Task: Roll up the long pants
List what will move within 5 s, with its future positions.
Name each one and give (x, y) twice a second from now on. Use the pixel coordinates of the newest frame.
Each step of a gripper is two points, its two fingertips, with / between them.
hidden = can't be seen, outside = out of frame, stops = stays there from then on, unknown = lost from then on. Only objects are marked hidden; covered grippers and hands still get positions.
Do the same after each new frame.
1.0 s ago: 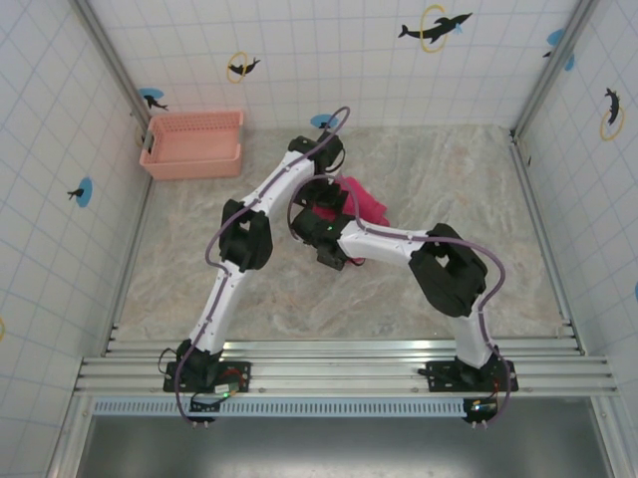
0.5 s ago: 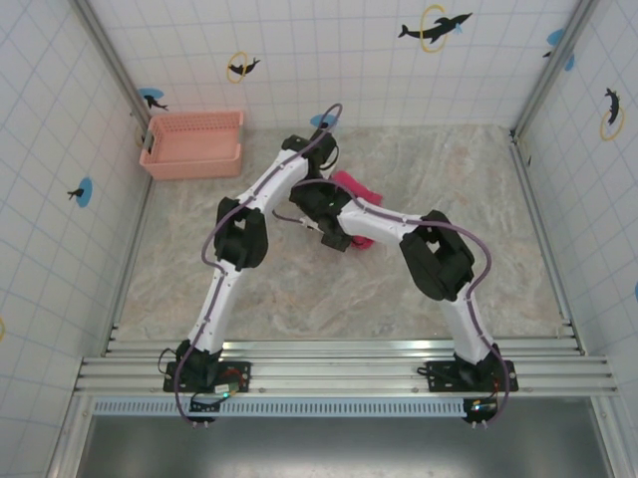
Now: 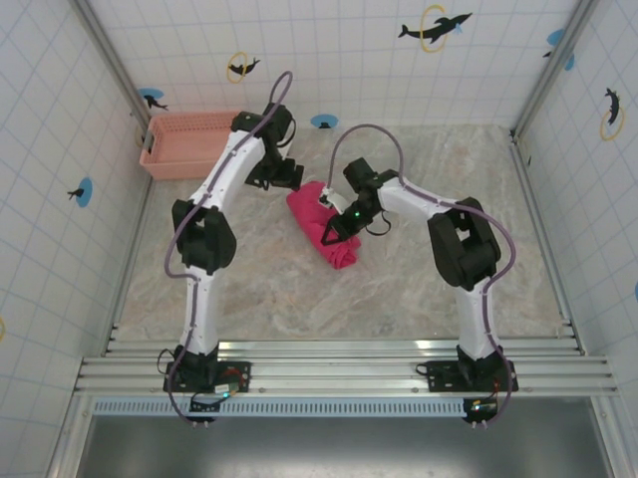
magenta long pants: (323, 223) (340, 211) (352, 206) (355, 203) (353, 202) (350, 204) (350, 206) (313, 163) (275, 113) (235, 126) (194, 140)
robot's left gripper: (264, 187)/(297, 191) (261, 223)/(294, 224) (302, 213)/(328, 201) (330, 200)/(349, 184) (342, 203)/(360, 187) (342, 209)/(361, 194) (343, 208)/(351, 204) (307, 165)/(315, 159) (270, 118)/(276, 111) (185, 114)/(188, 104) (191, 142)/(192, 133)
robot's right gripper: (323, 243)/(328, 240) (337, 222)/(340, 224) (350, 216)/(352, 220) (348, 214)/(350, 218) (345, 213)/(347, 217) (342, 214)/(344, 219) (342, 217)/(347, 224) (402, 243)/(410, 254) (383, 252)/(391, 260) (371, 258)/(379, 266) (354, 250)/(364, 257)

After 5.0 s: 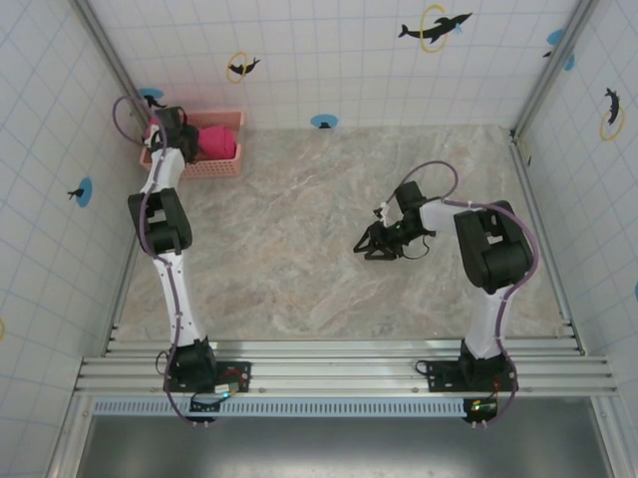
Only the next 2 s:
robot's left gripper: (192, 142)/(193, 133) (185, 161)/(183, 131) (168, 163)/(169, 129) (174, 225)/(206, 211) (217, 216)/(249, 224)
robot's right gripper: (354, 250)/(364, 257) (343, 240)/(353, 246) (341, 236)/(351, 242) (388, 209)/(414, 216) (424, 228)/(458, 226)

